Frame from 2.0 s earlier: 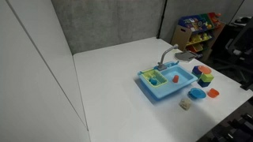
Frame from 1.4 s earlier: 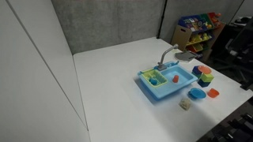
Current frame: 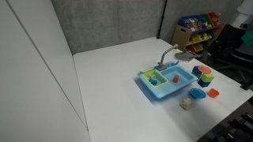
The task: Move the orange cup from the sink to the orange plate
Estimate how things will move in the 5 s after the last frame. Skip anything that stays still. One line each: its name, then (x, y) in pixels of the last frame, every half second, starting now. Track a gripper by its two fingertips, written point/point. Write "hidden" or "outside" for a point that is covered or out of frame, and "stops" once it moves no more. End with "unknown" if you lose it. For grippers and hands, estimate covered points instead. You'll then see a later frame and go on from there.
small orange cup: (176, 79) (176, 79) (176, 79) (176, 79) (176, 79) (176, 79) (176, 79) (176, 79) (175, 79) (176, 72) (184, 64)
gripper: (224, 55)/(209, 58) (217, 57)/(202, 60) (206, 59)/(193, 62) (202, 60)/(189, 63) (197, 65)/(185, 67) (191, 70)/(180, 71) (186, 72)/(176, 74) (182, 75)/(173, 77) (178, 78)/(172, 79) (177, 72)/(173, 73) (185, 60)/(180, 61)

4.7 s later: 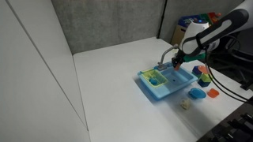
small orange cup: (178, 66) (190, 62) (203, 58) (212, 58) (212, 63) (210, 65) (207, 66) stops
gripper: (179, 66)/(174, 67) (192, 57)/(188, 58) (207, 55)/(202, 56) (215, 58)/(209, 58) (216, 63)/(210, 63) (212, 66)/(206, 66) (209, 67)/(203, 67) (211, 65)/(200, 65) (212, 58)/(199, 58) (211, 56)/(198, 58) (207, 56)/(195, 59)

